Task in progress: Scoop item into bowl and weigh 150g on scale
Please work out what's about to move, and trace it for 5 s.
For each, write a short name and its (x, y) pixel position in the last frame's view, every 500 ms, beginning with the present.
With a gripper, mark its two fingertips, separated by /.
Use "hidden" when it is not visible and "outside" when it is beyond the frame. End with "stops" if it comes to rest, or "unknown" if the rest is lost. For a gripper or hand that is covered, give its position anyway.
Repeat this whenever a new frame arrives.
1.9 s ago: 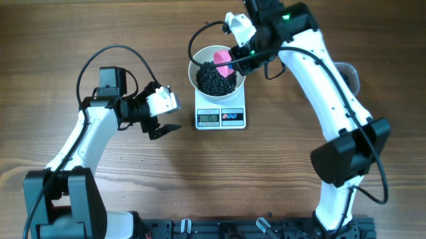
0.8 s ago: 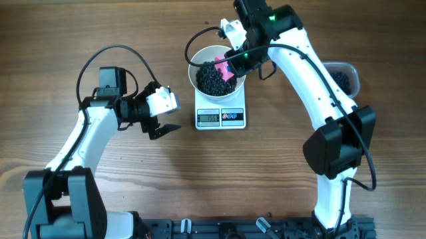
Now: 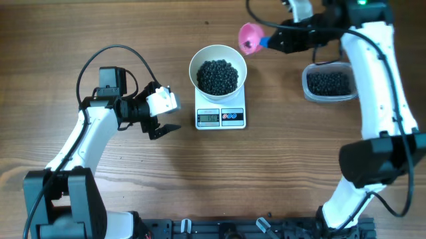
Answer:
pink scoop with blue handle: (256, 40) (282, 39) (292, 41) (318, 53) (357, 71) (342, 78) (329, 67) (330, 73) (329, 82) (333, 83) (305, 73)
robot's right gripper: (269, 44)/(272, 44) (295, 44)/(298, 44) (304, 46)/(307, 46) (338, 59)/(341, 60) (361, 69)/(365, 69) (344, 73)/(348, 74) (332, 63)/(336, 64) (331, 70)/(335, 71) (329, 85)/(332, 85) (331, 84)/(334, 85) (339, 73)/(342, 74)

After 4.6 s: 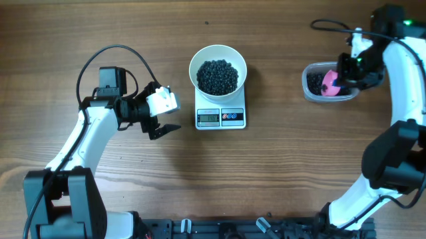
pink scoop with blue handle: (334, 83) (298, 71) (262, 59) (232, 50) (228, 50) (224, 51) (235, 44) (280, 44) (308, 56) (316, 72) (324, 87)
robot's right gripper: (338, 83)/(341, 83) (340, 70)/(342, 71) (267, 53)/(270, 53) (239, 59)/(242, 58) (232, 62)/(234, 60) (231, 59)/(234, 56) (243, 52)/(246, 51) (290, 41)/(292, 40) (345, 77)/(349, 77) (339, 76)/(343, 77) (321, 77)/(337, 101)

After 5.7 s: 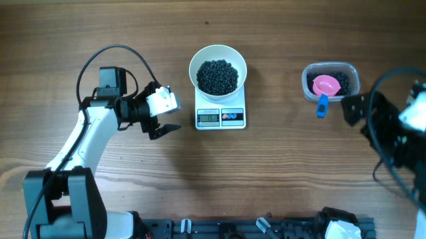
robot's left gripper: (172, 95)/(179, 126) (172, 95)/(179, 126) (172, 95)/(179, 126) (172, 95)/(179, 126) (172, 95)/(179, 126) (179, 106)/(184, 139) (126, 77)/(162, 96) (99, 125)/(136, 122) (100, 130)/(135, 125) stops
robot's right gripper: (344, 98)/(370, 125) (353, 107)/(398, 114) (327, 120)/(362, 124) stops

